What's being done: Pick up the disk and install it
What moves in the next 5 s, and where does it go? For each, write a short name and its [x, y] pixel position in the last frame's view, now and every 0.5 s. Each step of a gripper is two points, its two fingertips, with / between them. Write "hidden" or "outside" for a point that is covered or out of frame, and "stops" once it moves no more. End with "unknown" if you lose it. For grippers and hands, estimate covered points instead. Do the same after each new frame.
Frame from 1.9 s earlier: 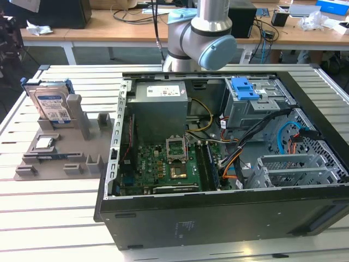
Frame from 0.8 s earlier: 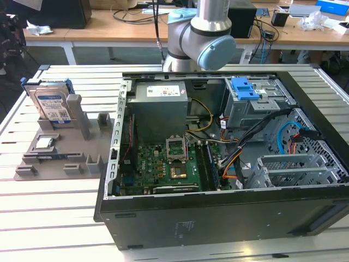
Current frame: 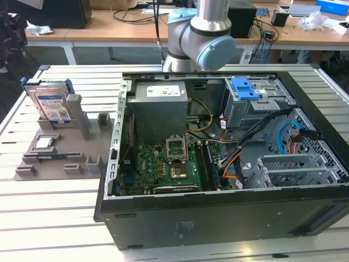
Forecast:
black two-finger gripper: [10, 75]/[23, 62] [11, 74]/[24, 61] [12, 73]/[24, 60] [12, 73]/[25, 60] [13, 72]/[25, 59] [14, 72]/[26, 59] [16, 70]/[28, 57] [20, 72]/[31, 59] [28, 83]/[38, 72] [32, 90]/[42, 79] [34, 94]/[43, 83]

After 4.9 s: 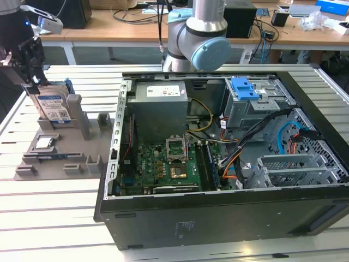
black two-finger gripper: [34, 93]/[43, 82] [37, 98]/[45, 86] [38, 100]/[46, 88] [40, 101]/[47, 90] [41, 100]/[45, 92] [41, 100]/[45, 93] [41, 100]/[45, 93] [41, 100]/[45, 93] [41, 100]/[45, 93] [41, 99]/[44, 92] [39, 96]/[42, 89]

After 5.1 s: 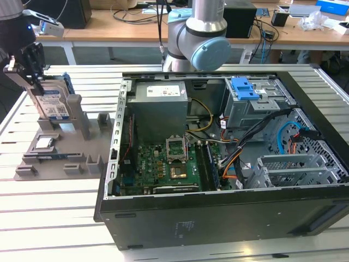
hard disk in blue caddy: [51, 99] [50, 97] [49, 95] [47, 92] [46, 89] [45, 87] [44, 83] [43, 80] [41, 76] [40, 73] [38, 70]
black two-finger gripper: [39, 95]/[42, 88] [38, 93]/[41, 86] [36, 90]/[39, 84] [34, 87]/[38, 81] [33, 84]/[36, 78] [31, 81]/[35, 75] [29, 77]/[33, 71] [27, 74]/[31, 67] [25, 70]/[29, 64] [23, 67]/[27, 61] [22, 64]/[25, 57]

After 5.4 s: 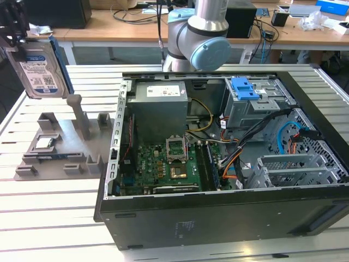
hard disk in blue caddy: [37, 68] [36, 64] [34, 61] [33, 58] [32, 55] [30, 51] [28, 46] [26, 42] [24, 37] [21, 29] [18, 22]
black two-finger gripper: [20, 61]/[24, 55] [18, 58]/[22, 51] [17, 54]/[20, 48] [15, 51]/[19, 45] [13, 47]/[17, 41] [10, 43]/[14, 37] [8, 39]/[12, 32] [6, 34]/[9, 28] [3, 29]/[7, 23] outside outside

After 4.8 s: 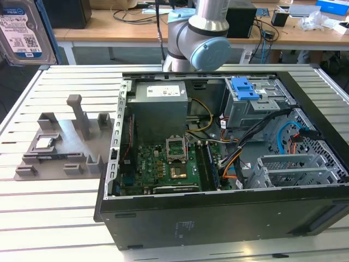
hard disk in blue caddy: [19, 25] [16, 18] [16, 16] [19, 15] [29, 15] [40, 15] [50, 15] [61, 15] [71, 15] [81, 15] [91, 15]
black two-finger gripper: outside outside outside outside outside outside outside [42, 4]/[45, 1] [53, 5]/[56, 1] [64, 5]/[67, 1] [75, 5]/[78, 1]

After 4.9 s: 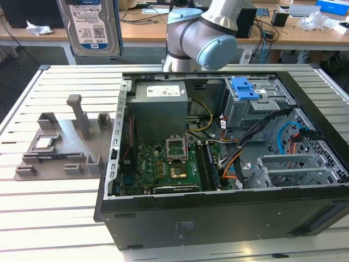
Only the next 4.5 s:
hard disk in blue caddy: [89, 15] [100, 14] [111, 14] [121, 14] [131, 14] [140, 14] [149, 14] [157, 14] [167, 14] [179, 14]
black two-finger gripper: [73, 5]/[75, 1] [84, 5]/[87, 1] [96, 5]/[98, 1] [107, 5]/[109, 1] [119, 5]/[120, 1] [128, 5]/[129, 1] [137, 5]/[138, 1] [146, 5]/[146, 1] [156, 5]/[156, 1] [169, 5]/[169, 1]

